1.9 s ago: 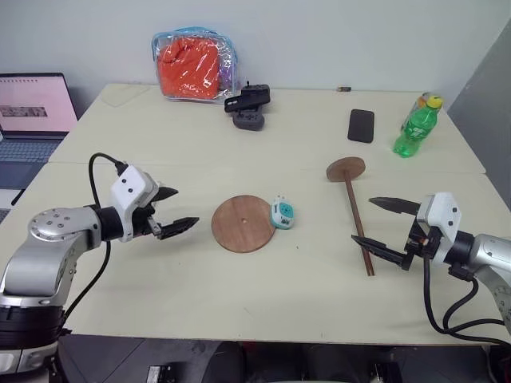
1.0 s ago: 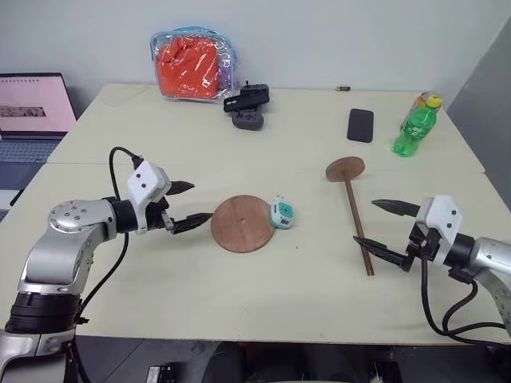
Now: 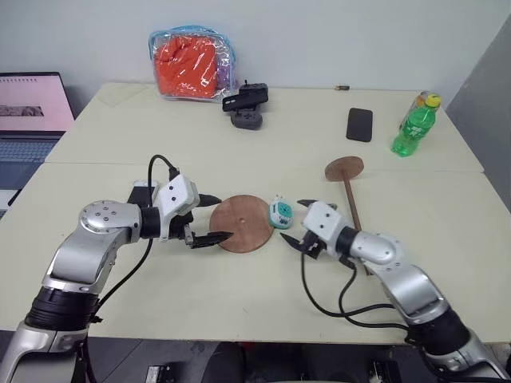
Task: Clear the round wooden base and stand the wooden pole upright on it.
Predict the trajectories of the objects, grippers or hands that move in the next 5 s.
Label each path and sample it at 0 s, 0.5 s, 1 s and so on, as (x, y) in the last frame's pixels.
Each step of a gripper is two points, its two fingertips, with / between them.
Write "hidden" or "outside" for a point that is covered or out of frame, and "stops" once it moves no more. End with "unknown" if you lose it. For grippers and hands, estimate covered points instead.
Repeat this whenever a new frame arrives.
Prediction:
teal and white plug adapter: (280, 213) (279, 211) (275, 211) (282, 194) (400, 167) (441, 203) (436, 218) (430, 218) hidden hidden (429, 215)
round wooden base: (242, 223) (240, 223) (233, 223) (234, 223) (239, 222) (234, 223) stops
left gripper: (222, 200)/(234, 234) (227, 204)/(237, 238) (226, 207)/(236, 240) (229, 203)/(240, 237) (284, 175)/(296, 214) (333, 170)/(342, 214) (332, 173)/(342, 215) (244, 176)/(252, 214) (220, 189)/(225, 227) (243, 191)/(248, 232) (249, 201)/(252, 243)
right gripper: (296, 201)/(279, 233) (288, 196)/(271, 223) (278, 199)/(267, 221) (284, 185)/(275, 202) (409, 160)/(388, 177) (448, 196)/(431, 213) (462, 217)/(433, 240) (454, 194)/(416, 226) (390, 173)/(362, 204) (357, 170)/(335, 195) (351, 177)/(333, 191)

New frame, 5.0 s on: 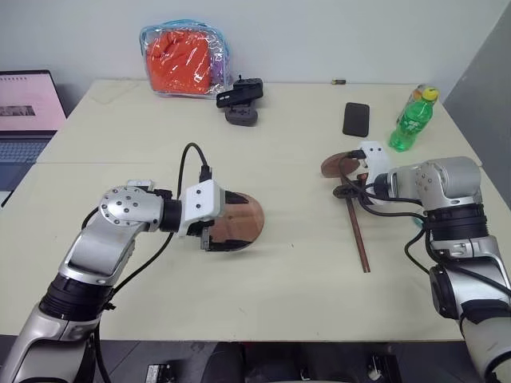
wooden pole with disc top: (348, 195) (343, 194) (288, 117) (229, 120) (217, 143) (212, 145) (191, 114) (182, 89) (188, 112) (193, 135) (198, 146)
left gripper: (249, 201)/(252, 243) (248, 202)/(251, 243) (191, 202)/(203, 238) (172, 213)/(188, 247) (172, 215)/(190, 247) (172, 216)/(190, 249) (172, 214)/(190, 247) (171, 218)/(189, 248) (173, 216)/(191, 247) (176, 214)/(192, 246) (176, 213)/(192, 246)
right gripper: (351, 177)/(333, 191) (343, 180)/(331, 190) (282, 118)/(274, 125) (222, 123)/(215, 130) (215, 145)/(205, 152) (208, 148)/(200, 155) (189, 121)/(180, 127) (176, 98)/(168, 106) (183, 118)/(175, 126) (190, 137)/(182, 147) (195, 147)/(188, 157)

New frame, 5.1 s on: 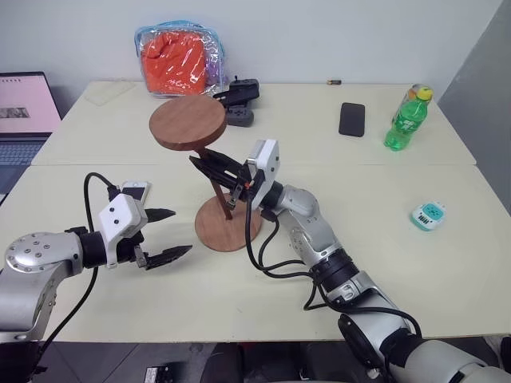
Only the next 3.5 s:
wooden pole with disc top: (199, 147) (204, 147) (191, 156) (195, 154) (204, 156) (203, 162) (177, 172) (194, 162)
right gripper: (196, 148)/(189, 157) (202, 148)/(193, 156) (191, 156)/(182, 166) (195, 154)/(186, 163) (203, 157)/(194, 164) (202, 162)/(194, 169) (201, 188)/(188, 206) (204, 190)/(185, 218)

